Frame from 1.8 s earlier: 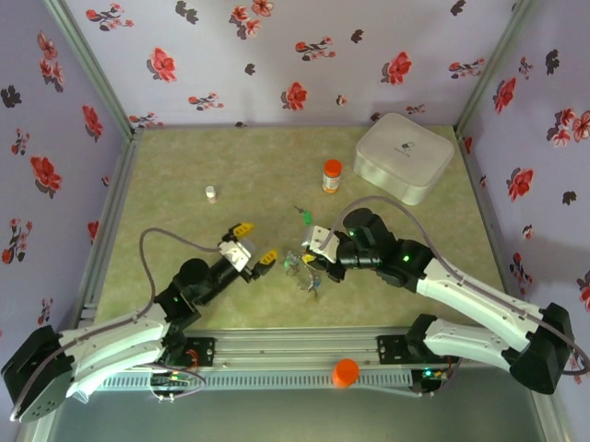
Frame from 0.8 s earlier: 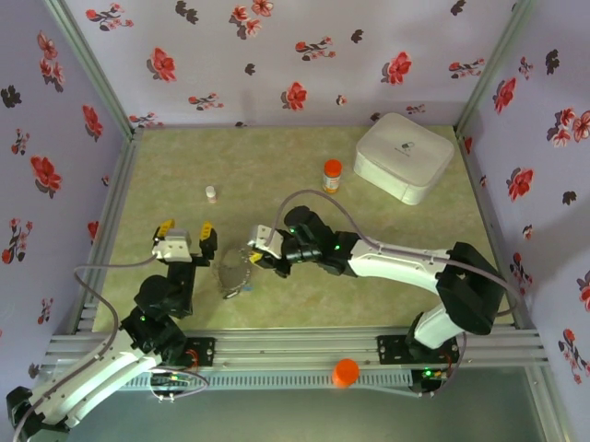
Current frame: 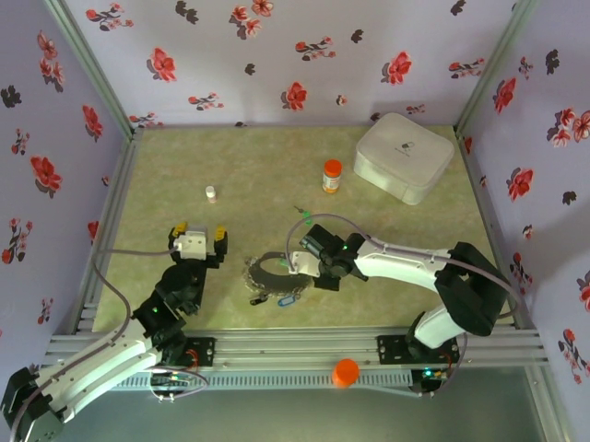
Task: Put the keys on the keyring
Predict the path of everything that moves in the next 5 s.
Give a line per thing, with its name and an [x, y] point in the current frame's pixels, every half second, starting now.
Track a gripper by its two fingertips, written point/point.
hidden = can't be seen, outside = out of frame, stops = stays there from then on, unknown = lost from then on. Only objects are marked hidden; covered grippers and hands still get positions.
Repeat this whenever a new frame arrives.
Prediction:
large metal keyring with tagged keys: [277, 274] [280, 274] [280, 274] [280, 274] [281, 274] [283, 274] [286, 274] [295, 274] stops
robot's left gripper: [188, 223]/[218, 225] [187, 224]/[217, 225] [190, 230]/[219, 231] [187, 241]/[214, 238] [186, 245]/[212, 241] [179, 245]/[205, 240] [178, 246]/[204, 241] [193, 246]/[218, 244] [197, 243]/[222, 241] stops
robot's right gripper: [319, 275]/[319, 274] [332, 277]/[333, 270] [299, 265]/[301, 257] [266, 279]/[269, 271] [260, 287]/[260, 278] [257, 288]/[257, 279] [264, 284]/[264, 284] [283, 285]/[283, 285] [283, 288]/[283, 288] [285, 294]/[284, 290] [285, 294]/[285, 292]

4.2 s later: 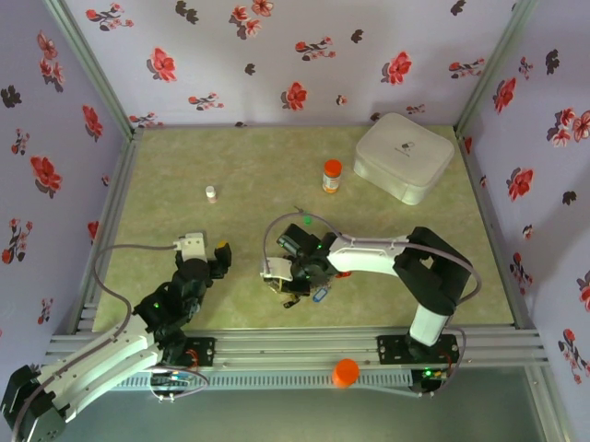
robot's left gripper: [197, 243]/[222, 241] [197, 243]/[222, 241] [197, 242]/[222, 241] [204, 242]/[226, 243] [241, 256]/[252, 259] [260, 277]/[267, 281] [269, 283]/[275, 288] [276, 283]/[279, 288] stops
robot's right gripper: [283, 288]/[283, 288] [285, 297]/[285, 290] [285, 293]/[285, 292] [287, 285]/[287, 285] [287, 285]/[287, 285] [284, 282]/[284, 282] [283, 281]/[283, 280] [282, 282]/[282, 282] [282, 283]/[282, 282] [286, 284]/[287, 273] [289, 287]/[289, 278]

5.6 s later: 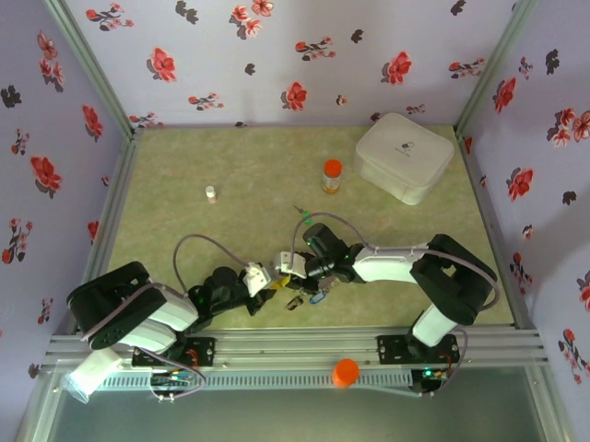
large metal keyring with tagged keys: [301, 274] [301, 274] [302, 274] [300, 275] [299, 275] [297, 274] [294, 273] [288, 271] [285, 271] [282, 266] [278, 267]
robot's left gripper: [280, 285]/[280, 285] [277, 276]/[281, 283] [268, 275]/[272, 284] [276, 276]/[279, 283] [280, 276]/[282, 280] [281, 277]/[281, 277] [279, 268]/[279, 268] [279, 264]/[279, 264] [279, 263]/[279, 263] [270, 254]/[276, 265] [269, 258]/[274, 268]
robot's right gripper: [283, 282]/[283, 282] [284, 279]/[284, 279] [285, 275]/[285, 274] [286, 274]/[286, 274] [285, 276]/[285, 276] [284, 276]/[284, 275] [294, 260]/[294, 252] [287, 264]/[287, 256] [283, 261]/[283, 260] [283, 255]/[283, 255] [287, 261]/[287, 260]

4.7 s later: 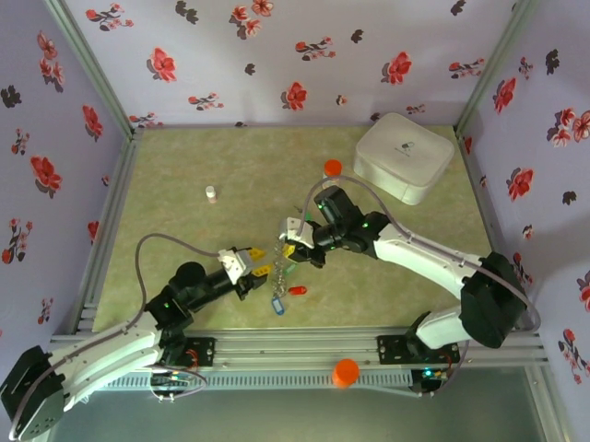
robot's left gripper: [266, 254]/[272, 265] [269, 258]/[274, 268] [279, 257]/[281, 264] stops
robot's right gripper: [285, 255]/[285, 254] [285, 260]/[285, 260] [284, 260]/[284, 260] [290, 263]/[290, 252] [286, 262]/[286, 253] [282, 262]/[282, 260] [282, 262]/[282, 262] [284, 263]/[284, 263] [285, 265]/[284, 259] [287, 266]/[287, 258] [282, 263]/[282, 256]

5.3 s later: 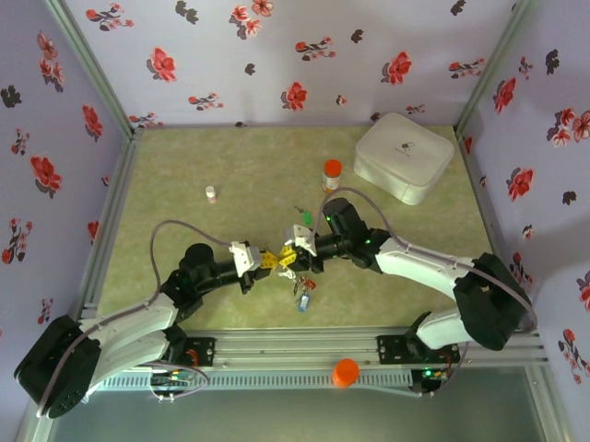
large metal keyring with tagged keys: [287, 265] [289, 263] [283, 275] [280, 274] [278, 272] [276, 271] [270, 261] [259, 254] stops
key with green head: [304, 215] [304, 215] [304, 215] [304, 215] [304, 215] [304, 215] [304, 215] hidden [304, 215] [307, 217] [320, 223]
robot's left gripper: [279, 261]/[279, 261] [275, 256]/[279, 265] [272, 260]/[275, 267] [275, 262]/[276, 265] [275, 263]/[275, 263] [276, 261]/[276, 261] [271, 252]/[271, 252] [253, 239]/[253, 239] stops
robot's right gripper: [281, 263]/[280, 259] [281, 260]/[281, 259] [281, 263]/[281, 263] [277, 264]/[277, 263] [286, 265]/[285, 255] [283, 260]/[283, 250] [310, 221]/[318, 217] [303, 220]/[314, 216] [297, 215]/[307, 208] [300, 215]/[306, 211] [313, 218]/[313, 217]

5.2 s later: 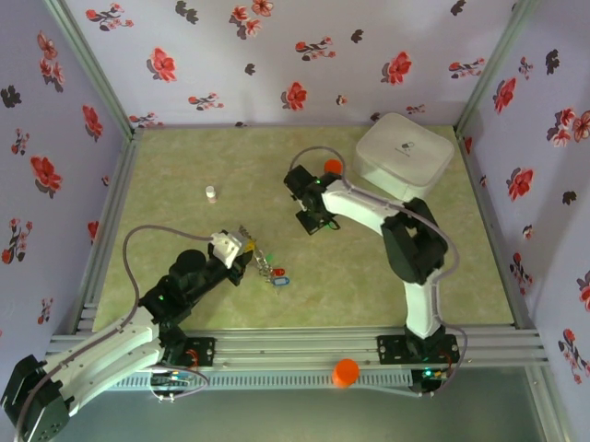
large metal keyring with tagged keys: [256, 253] [263, 256] [268, 255] [269, 254] [269, 254] [269, 254] [269, 254] [269, 254] [270, 254] [273, 255] [276, 255]
robot's left gripper: [254, 243]/[254, 243] [263, 245]/[263, 245] [268, 243]/[268, 243] [269, 244]/[269, 244] [269, 244]/[269, 244] [269, 245]/[269, 245] [269, 245]/[269, 245] [269, 245]/[269, 245] [269, 243]/[269, 243] [268, 240]/[268, 240] [273, 240]/[273, 240]
robot's right gripper: [318, 223]/[318, 223] [328, 265]/[328, 265] [323, 270]/[324, 269] [323, 274]/[325, 273] [322, 275]/[327, 272] [321, 271]/[326, 268] [323, 270]/[325, 269] [325, 268]/[325, 268] [322, 242]/[322, 242] [308, 240]/[308, 240] [298, 240]/[298, 240]

